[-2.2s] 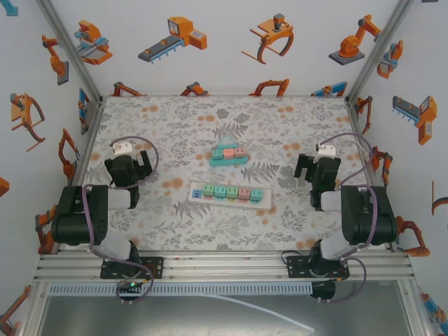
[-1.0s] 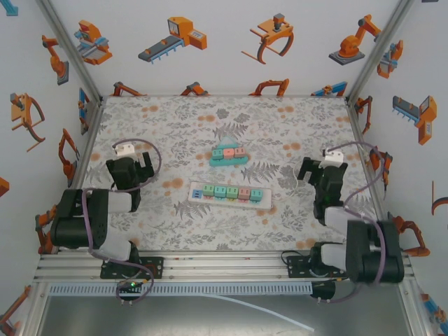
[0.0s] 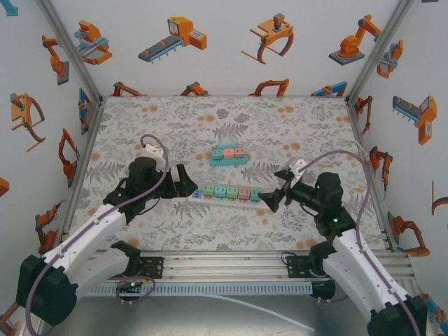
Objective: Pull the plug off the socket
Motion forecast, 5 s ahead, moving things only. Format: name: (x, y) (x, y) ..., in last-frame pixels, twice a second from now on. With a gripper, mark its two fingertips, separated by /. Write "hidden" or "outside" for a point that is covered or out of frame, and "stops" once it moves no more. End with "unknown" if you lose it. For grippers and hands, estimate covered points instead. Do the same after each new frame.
teal plug: (256, 195) (256, 195) (256, 195) (255, 192) (255, 184) (257, 182) (263, 204) (264, 217) stops
robot's left gripper: (174, 176)/(194, 176) (177, 181)/(197, 179) (180, 181)/(196, 179) (184, 180)/(197, 179) (182, 180)/(196, 180) (174, 180)/(191, 179) (178, 177)/(197, 177) (177, 175)/(196, 176) (174, 174)/(194, 175) (173, 176)/(193, 177) (171, 176)/(191, 176)
robot's right gripper: (259, 186)/(274, 167) (250, 191)/(256, 178) (248, 196)/(250, 188) (248, 195)/(250, 188) (248, 192)/(250, 184) (254, 172)/(259, 166) (264, 203)/(269, 206) (268, 210)/(272, 214) (262, 206)/(271, 216) (273, 189)/(284, 197) (252, 176)/(268, 164)

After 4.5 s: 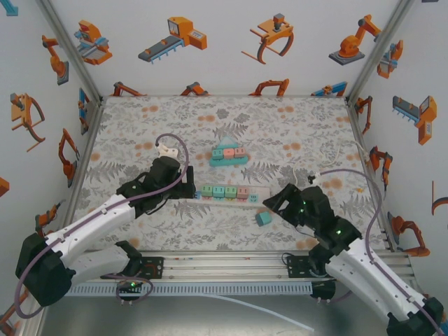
pink plug: (242, 192) (242, 192) (242, 192) (242, 192) (242, 192) (242, 192) (243, 191) (243, 183) (241, 174) (245, 182) (243, 197)
robot's left gripper: (173, 176)/(193, 177) (171, 176)/(192, 176) (172, 174)/(192, 174) (178, 182)/(195, 181) (182, 184)/(195, 183) (184, 185)/(196, 184) (187, 182)/(198, 181) (187, 180)/(198, 180) (182, 185)/(198, 186) (185, 171)/(206, 177) (205, 185)/(218, 202)
robot's right gripper: (273, 193)/(283, 201) (253, 174)/(270, 165) (242, 193)/(248, 172) (234, 192)/(235, 179) (233, 193)/(233, 183) (232, 193)/(232, 185) (233, 191)/(234, 184) (233, 187)/(234, 179) (233, 170)/(237, 162) (246, 174)/(251, 171) (246, 200)/(251, 200)

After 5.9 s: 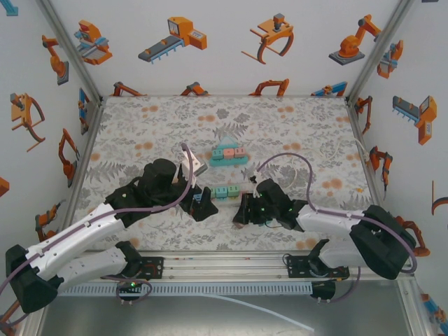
green plug: (233, 191) (233, 191) (233, 191) (233, 191) (233, 192) (233, 192) (233, 190) (233, 188) (233, 186) (235, 178) (251, 179)
robot's left gripper: (206, 182)/(221, 200) (191, 172)/(212, 186) (172, 172)/(197, 179) (165, 176)/(191, 179) (174, 186)/(198, 189) (182, 186)/(201, 188) (185, 187)/(199, 189) (185, 187)/(199, 189) (186, 187)/(199, 189) (182, 189)/(198, 190) (185, 175)/(205, 180)
robot's right gripper: (235, 208)/(244, 208) (241, 198)/(252, 196) (235, 185)/(248, 167) (224, 201)/(224, 178) (223, 201)/(222, 184) (223, 196)/(223, 185) (223, 194)/(223, 185) (223, 194)/(223, 186) (224, 190)/(224, 182) (225, 178)/(227, 169) (248, 168)/(254, 163)

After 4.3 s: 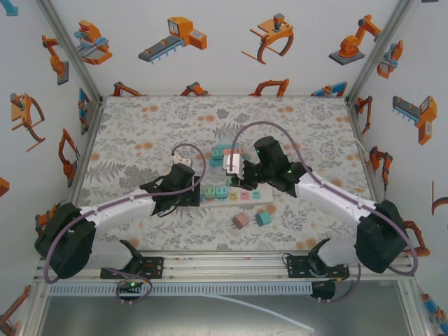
green plug: (232, 181) (240, 174) (272, 187) (275, 202) (276, 214) stops
robot's left gripper: (184, 188)/(199, 189) (181, 178)/(201, 181) (202, 178)/(216, 195) (215, 185)/(225, 207) (216, 184)/(228, 205) (210, 178)/(225, 198) (186, 169)/(210, 181) (161, 175)/(186, 174) (166, 182)/(190, 179) (174, 187)/(194, 183) (178, 192)/(195, 190)
robot's right gripper: (224, 182)/(225, 173) (239, 169)/(244, 162) (277, 174)/(283, 174) (286, 193)/(291, 196) (279, 199)/(285, 204) (276, 199)/(286, 206) (280, 183)/(295, 191) (261, 165)/(277, 151) (230, 189)/(233, 165) (220, 196)/(219, 178) (215, 198)/(214, 188)

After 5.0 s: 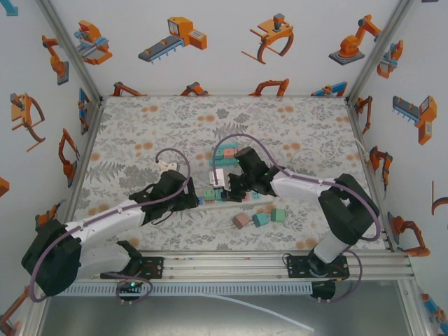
teal plug: (221, 195) (221, 195) (221, 195) (219, 192) (218, 189) (221, 178) (228, 183) (226, 209) (221, 218) (223, 222) (224, 222)
robot's left gripper: (178, 192)/(195, 190) (182, 194)/(196, 191) (181, 194)/(195, 191) (181, 193)/(195, 191) (180, 193)/(194, 190) (177, 193)/(193, 191) (182, 177)/(199, 179) (184, 179)/(201, 189) (179, 173)/(199, 182) (174, 176)/(196, 183) (174, 176)/(196, 183)
robot's right gripper: (215, 198)/(214, 188) (214, 196)/(214, 188) (213, 196)/(213, 188) (213, 193)/(213, 186) (212, 184)/(213, 177) (213, 177)/(215, 170) (237, 165)/(242, 164) (226, 200)/(230, 202) (220, 207)/(225, 208) (220, 208)/(228, 209) (229, 196)/(239, 196)

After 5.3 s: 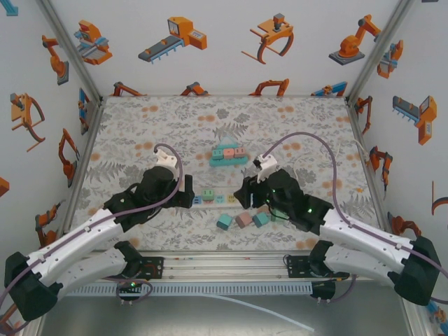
green plug: (208, 195) (208, 195) (208, 195) (208, 195) (208, 195) (208, 194) (207, 189) (212, 183) (216, 186) (207, 214) (203, 218)
robot's left gripper: (172, 178)/(193, 183) (169, 180)/(189, 181) (171, 184)/(190, 184) (175, 191)/(193, 190) (181, 191)/(197, 190) (185, 189)/(199, 188) (186, 188)/(200, 187) (181, 190)/(197, 189) (177, 175)/(196, 180) (177, 179)/(195, 188) (178, 182)/(198, 189)
robot's right gripper: (235, 182)/(246, 178) (217, 191)/(223, 167) (200, 194)/(202, 175) (197, 196)/(198, 185) (197, 197)/(198, 188) (197, 196)/(198, 188) (198, 193)/(199, 185) (199, 180)/(201, 172) (218, 172)/(223, 169) (202, 201)/(208, 200) (197, 205)/(205, 205)

